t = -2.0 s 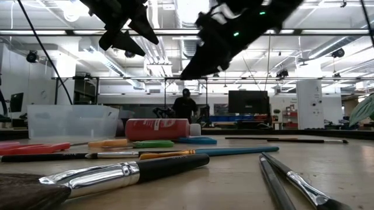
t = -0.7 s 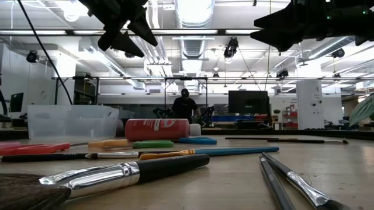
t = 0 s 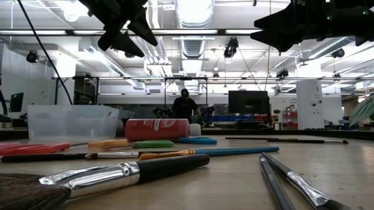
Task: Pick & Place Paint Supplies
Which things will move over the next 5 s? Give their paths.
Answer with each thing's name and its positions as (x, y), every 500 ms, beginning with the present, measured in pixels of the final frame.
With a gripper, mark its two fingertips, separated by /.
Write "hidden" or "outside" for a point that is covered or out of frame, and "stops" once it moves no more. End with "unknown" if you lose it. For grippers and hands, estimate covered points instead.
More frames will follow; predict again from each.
red paint bottle: (161, 130) (161, 130) (161, 130) (161, 130) (161, 130) (161, 128) (161, 119) (144, 91) (119, 73) (107, 81) (104, 94)
robot's left gripper: (144, 56)/(157, 45) (153, 59)/(152, 46) (173, 86)/(170, 82) (179, 113)/(177, 115) (176, 128)/(174, 133) (175, 131)/(174, 135) (175, 129)/(174, 132) (158, 89)/(158, 91) (128, 70)/(130, 73) (113, 82)/(115, 85) (113, 92)/(115, 95)

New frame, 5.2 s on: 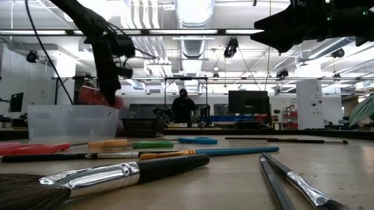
red paint bottle: (103, 99) (103, 109) (103, 119) hidden hidden hidden hidden hidden hidden hidden hidden
robot's left gripper: (111, 103)/(112, 106) (114, 114)/(114, 118) (115, 112)/(115, 117) (115, 107)/(116, 112) (115, 92)/(121, 94) (125, 86)/(131, 85) (138, 71)/(143, 66) (133, 60)/(133, 50) (114, 66)/(106, 49) (104, 99)/(91, 88) (90, 135)/(77, 130)

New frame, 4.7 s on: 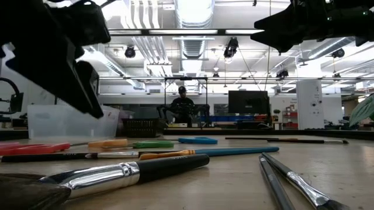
black-handled paintbrush: (39, 157) (39, 157) (39, 157) (47, 155) (51, 153) (55, 152) (60, 151) (62, 151) (68, 148) (82, 143) (95, 128)
robot's left gripper: (100, 117)/(86, 111) (87, 143)/(69, 140) (82, 152)/(64, 155) (79, 152)/(61, 160) (75, 154)/(65, 159) (73, 156)/(68, 158) (72, 156)/(72, 156) (74, 153)/(74, 153) (85, 147)/(85, 147) (101, 141)/(100, 141) (125, 133)/(125, 133)

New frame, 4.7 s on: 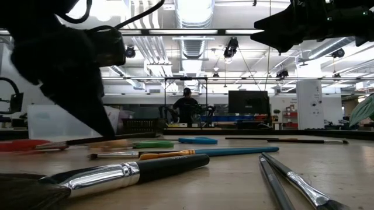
black-handled paintbrush: (89, 141) (100, 118) (108, 97) (103, 84) (87, 81) (80, 93) (80, 99) (81, 100) (80, 104) (79, 114) hidden
robot's left gripper: (113, 136)/(113, 136) (127, 126)/(127, 126) (126, 91)/(126, 90) (113, 87)/(113, 87) (95, 80)/(95, 80) (85, 91)/(85, 91) (91, 101)/(91, 101) (91, 101)/(91, 102) (90, 106)/(90, 106) (86, 117)/(85, 117) (87, 116)/(85, 118)

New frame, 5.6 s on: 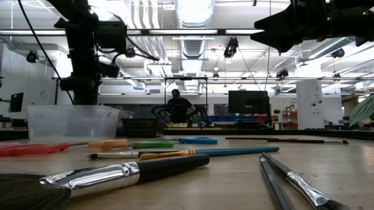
robot's left gripper: (94, 108)/(92, 110) (105, 93)/(108, 92) (82, 90)/(83, 87) outside outside outside outside outside outside outside outside

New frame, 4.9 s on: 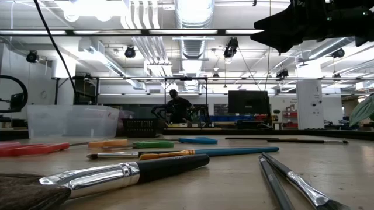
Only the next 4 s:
slim grey paintbrush: hidden hidden hidden (9, 81) (26, 75) (47, 68) (69, 61) (72, 83) (74, 101)
robot's left gripper: outside outside outside outside (59, 65)/(59, 65) (100, 61)/(100, 61) (90, 62)/(90, 62) (90, 85)/(90, 85) (89, 105)/(89, 105)

